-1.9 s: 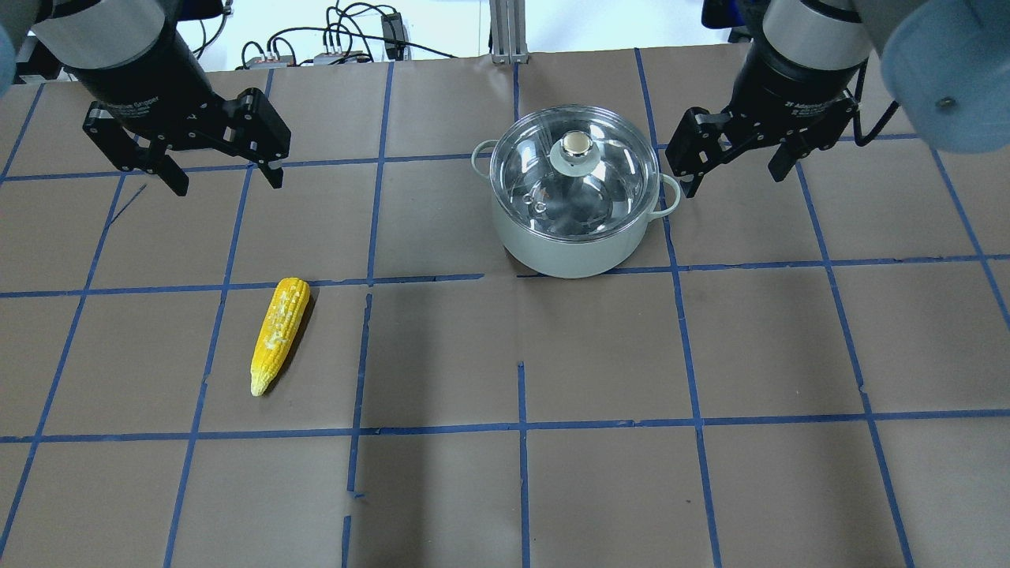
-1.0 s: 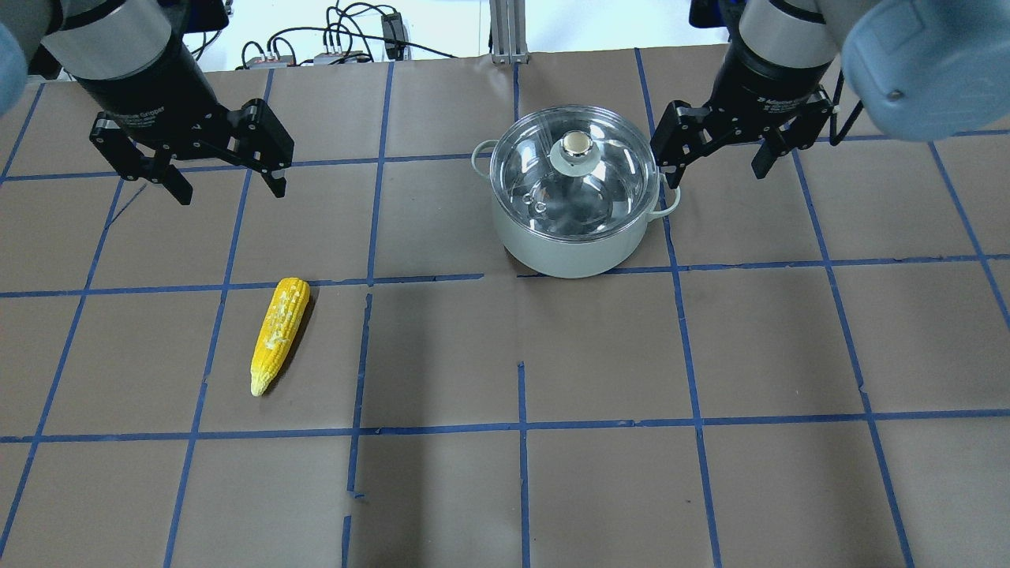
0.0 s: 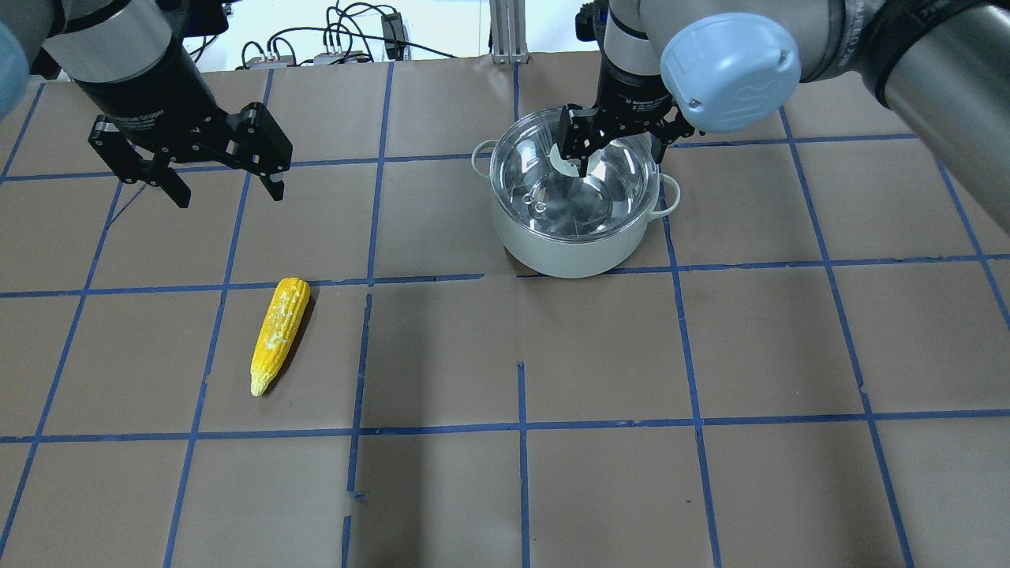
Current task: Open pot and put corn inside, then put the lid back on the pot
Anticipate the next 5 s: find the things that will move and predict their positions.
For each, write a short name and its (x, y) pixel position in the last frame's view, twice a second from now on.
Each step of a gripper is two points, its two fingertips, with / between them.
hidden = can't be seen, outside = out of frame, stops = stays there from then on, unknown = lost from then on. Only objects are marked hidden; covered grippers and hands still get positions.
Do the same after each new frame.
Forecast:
glass pot lid: (574, 172) (574, 172) (574, 172) (574, 172) (574, 172) (574, 172) (575, 172) (585, 163) (622, 151) (735, 175) (774, 183)
robot's left gripper: (191, 201)/(277, 194) (191, 202)/(277, 195) (192, 202)/(277, 195) (190, 201)/(275, 196) (185, 212)/(264, 210) (180, 237)/(253, 233) (202, 269)/(265, 268) (226, 287)/(283, 290) (245, 308)/(297, 314) (257, 314)/(302, 321) (269, 306)/(291, 308)
robot's right gripper: (584, 173)/(653, 161) (562, 173)/(626, 163) (551, 157)/(614, 146) (551, 161)/(610, 150) (550, 160)/(604, 150) (551, 160)/(601, 150) (561, 163)/(593, 157) (567, 146)/(601, 140) (607, 132)/(644, 125) (729, 161)/(771, 154) (758, 166)/(802, 158)

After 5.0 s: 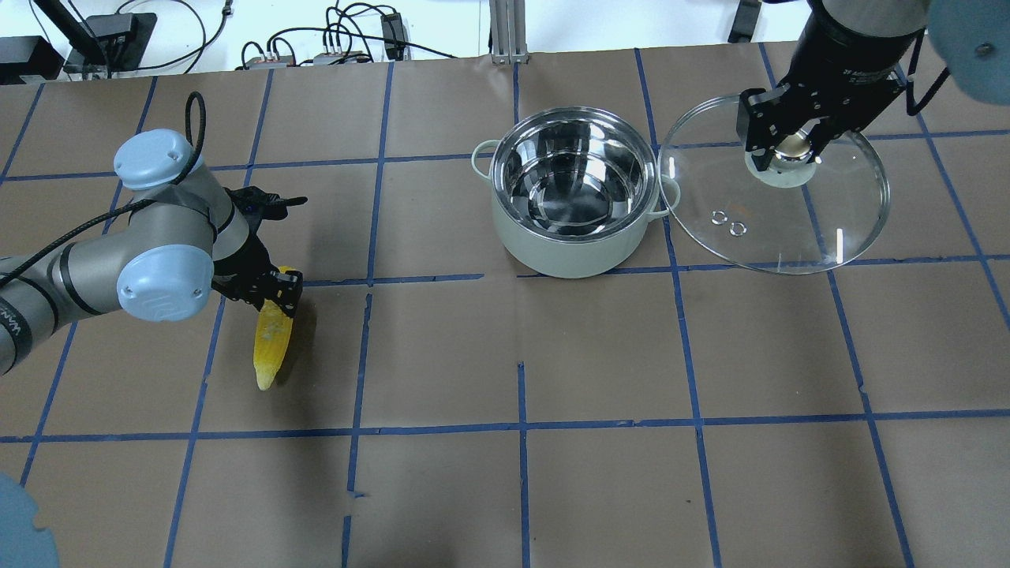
glass pot lid: (773, 183) (780, 179) (784, 182) (806, 185) (818, 183) (830, 182) (827, 182) (761, 180) (645, 163) (585, 163) (582, 167)
yellow corn cob: (275, 328) (313, 267) (409, 195) (523, 165) (539, 171) (552, 179) (562, 185) stops
robot's left gripper: (268, 308)/(291, 310) (304, 247)/(320, 248) (404, 167)/(420, 166) (511, 138)/(527, 136) (543, 148)/(559, 147) (541, 170)/(580, 167) (521, 150)/(580, 145) (446, 117)/(510, 113) (308, 128)/(379, 131) (231, 157)/(310, 160) (229, 158)/(308, 161)
robot's right gripper: (758, 166)/(801, 159) (764, 162)/(808, 154) (765, 165)/(809, 157) (784, 167)/(829, 159) (815, 165)/(861, 157) (821, 165)/(867, 158) (819, 164)/(865, 157) (746, 163)/(790, 157) (615, 141)/(652, 130) (569, 146)/(602, 135) (566, 154)/(598, 142)

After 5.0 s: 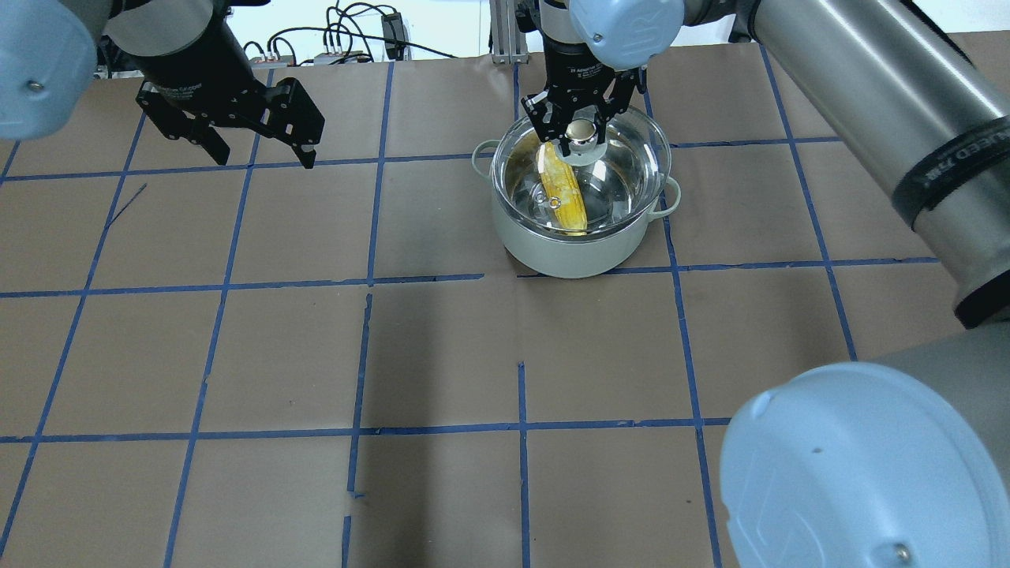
robot's left gripper: (229, 158)/(308, 161) (226, 162)/(305, 164) (225, 162)/(304, 164) (225, 162)/(304, 165) (225, 162)/(304, 165) (225, 162)/(304, 165) (224, 163)/(303, 165) (224, 163)/(303, 165) (218, 164)/(298, 168) (212, 164)/(293, 168) (201, 154)/(282, 160)
robot's right gripper: (566, 153)/(598, 142) (563, 156)/(595, 145) (560, 155)/(591, 144) (560, 155)/(591, 144) (559, 154)/(590, 143) (558, 154)/(589, 143) (556, 150)/(588, 139) (543, 145)/(599, 126) (564, 131)/(625, 110) (666, 125)/(737, 105) (707, 167)/(783, 149)

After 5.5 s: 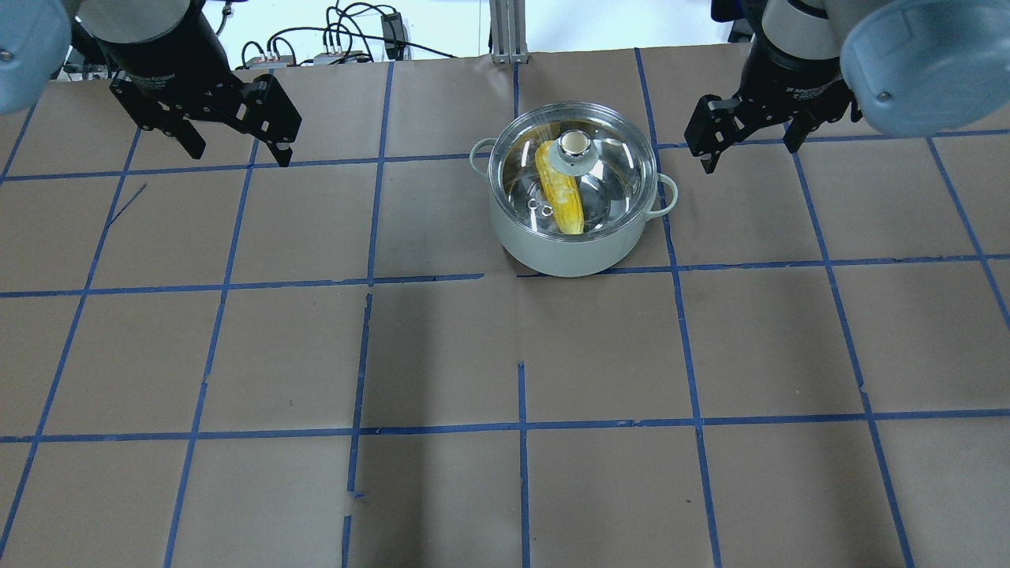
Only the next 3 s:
robot's right gripper: (708, 168)/(784, 150) (698, 174)/(773, 159) (689, 176)/(764, 162) (686, 175)/(761, 162) (685, 175)/(759, 162) (684, 179)/(758, 166) (676, 179)/(749, 169)

